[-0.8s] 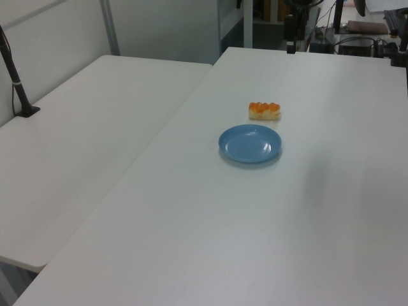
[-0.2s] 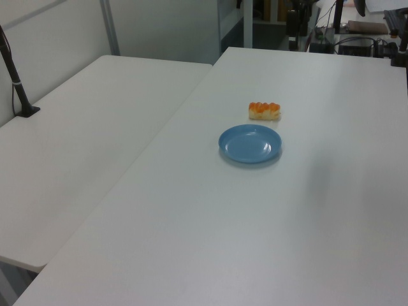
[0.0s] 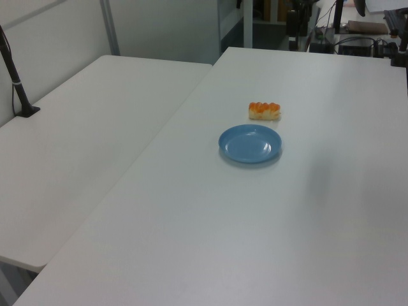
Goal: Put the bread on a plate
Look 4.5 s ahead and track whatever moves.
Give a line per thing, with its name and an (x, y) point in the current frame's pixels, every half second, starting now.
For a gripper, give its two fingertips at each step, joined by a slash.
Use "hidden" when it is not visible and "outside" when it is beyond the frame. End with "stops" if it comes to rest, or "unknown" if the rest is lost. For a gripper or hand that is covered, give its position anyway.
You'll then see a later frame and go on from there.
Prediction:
orange-topped bread: (265, 111) (265, 111) (265, 111) (265, 111) (265, 111) (264, 111) (262, 106) (254, 107) (247, 131) (247, 144)
gripper: (303, 36)/(294, 49) (302, 36)/(293, 49) (292, 44)/(283, 57) (278, 74)/(272, 87) (274, 95)/(268, 108) (269, 105)/(264, 118) (265, 107)/(260, 115) (258, 104)/(252, 113) (250, 135)/(245, 146) (251, 131)/(243, 146)

